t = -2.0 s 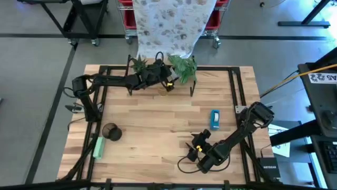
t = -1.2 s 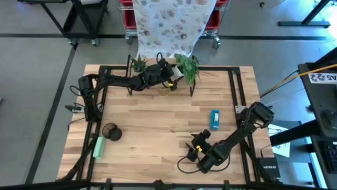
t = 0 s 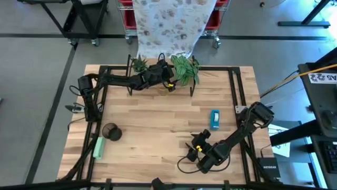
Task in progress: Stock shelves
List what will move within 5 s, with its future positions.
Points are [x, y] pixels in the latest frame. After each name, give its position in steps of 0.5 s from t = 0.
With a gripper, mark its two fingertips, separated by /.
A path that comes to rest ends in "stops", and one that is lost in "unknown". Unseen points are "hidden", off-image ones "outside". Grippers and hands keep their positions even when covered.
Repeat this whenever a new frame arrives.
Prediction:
left gripper: [181, 79]/[177, 66] [181, 79]/[177, 67] [182, 80]/[178, 68] [182, 80]/[178, 69] [182, 80]/[178, 69] [182, 81]/[179, 69] [182, 83]/[180, 70] [181, 81]/[178, 68] [179, 83]/[177, 70] [172, 94]/[171, 80] [163, 100]/[160, 87]
right gripper: [185, 142]/[191, 134] [185, 142]/[191, 134] [182, 131]/[187, 122] [177, 111]/[181, 101] [178, 89]/[181, 78] [178, 82]/[182, 71] [178, 82]/[183, 71] [178, 81]/[183, 71] [178, 82]/[183, 73] [176, 93]/[180, 83] [174, 109]/[177, 99]

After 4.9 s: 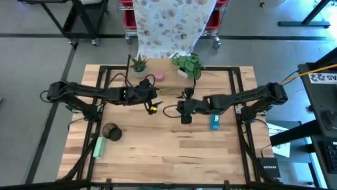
left gripper: [163, 102]/[160, 89] [162, 92]/[157, 80] [166, 88]/[162, 77] [166, 96]/[162, 84] [155, 115]/[152, 101] [135, 134]/[133, 120] [128, 138]/[126, 123] [138, 122]/[133, 109] [141, 115]/[134, 103] stops
right gripper: [174, 108]/[176, 98] [175, 112]/[178, 102] [175, 112]/[177, 102] [176, 114]/[178, 103] [174, 121]/[175, 110] [171, 138]/[169, 125] [181, 151]/[180, 138] [197, 154]/[202, 143] [206, 154]/[214, 146] [205, 143]/[214, 137] [207, 139]/[216, 134]

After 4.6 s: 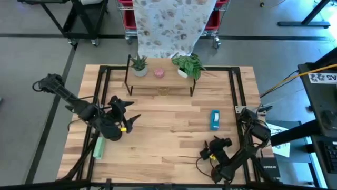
blue tape dispenser: [215, 120] [215, 120] [215, 120] [215, 120] [213, 120] [211, 121] [203, 118] [185, 109] [182, 105] [179, 102] [176, 98]
right gripper: [205, 140]/[214, 136] [207, 139]/[217, 134] [210, 137]/[219, 132] [212, 135]/[222, 131] [210, 131]/[219, 128] [208, 128]/[216, 124] [199, 122]/[207, 119] [182, 114]/[190, 111] [179, 110]/[187, 108] [177, 106]/[184, 104] [174, 102]/[181, 101]

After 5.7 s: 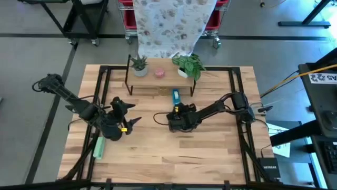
blue tape dispenser: [176, 97] [176, 97] [176, 96] [176, 96] [177, 95] [178, 95] [180, 93] [183, 91] stops
right gripper: [173, 106]/[182, 103] [169, 112]/[178, 108] [166, 114]/[175, 110] [165, 104]/[174, 100] [167, 105]/[174, 101] [169, 106]/[175, 103] [177, 105]/[182, 101] [186, 110]/[191, 106] [188, 104]/[193, 101] [188, 97]/[193, 96] [186, 96]/[192, 94]

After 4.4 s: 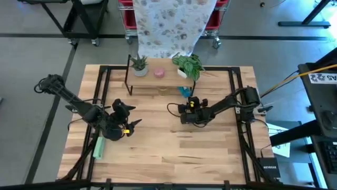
black mesh pen cup: [112, 132] [112, 132] [112, 132] [112, 132] [112, 132] [112, 132] [110, 135] [108, 139] [107, 145] [107, 139] [110, 133]
left gripper: [142, 119]/[136, 107] [142, 119]/[136, 107] [142, 119]/[136, 107] [142, 119]/[136, 108] [142, 120]/[136, 109] [128, 134]/[124, 120] [113, 144]/[111, 129] [107, 145]/[105, 131] [106, 146]/[103, 131] [109, 141]/[105, 132] [113, 136]/[109, 132]
right gripper: [189, 97]/[193, 96] [187, 96]/[192, 94] [185, 95]/[190, 93] [183, 93]/[189, 91] [180, 97]/[188, 97] [175, 105]/[186, 106] [173, 110]/[184, 110] stops

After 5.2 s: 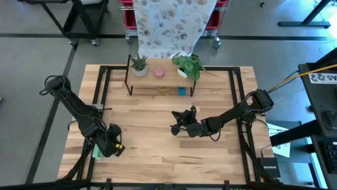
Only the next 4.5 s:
black mesh pen cup: [112, 132] [125, 133] [141, 129] [156, 122] [164, 121] stops
left gripper: [115, 135]/[112, 131] [127, 135]/[124, 133] [142, 130]/[140, 127] [156, 123]/[155, 120] [164, 122]/[164, 119] [160, 126]/[160, 118] [136, 139]/[137, 128] [114, 147]/[106, 139] [105, 150]/[92, 146] [105, 150]/[95, 148]
right gripper: [172, 112]/[184, 111] [172, 112]/[184, 111] [176, 115]/[186, 115] [182, 119]/[188, 120] [183, 122]/[189, 123] stops

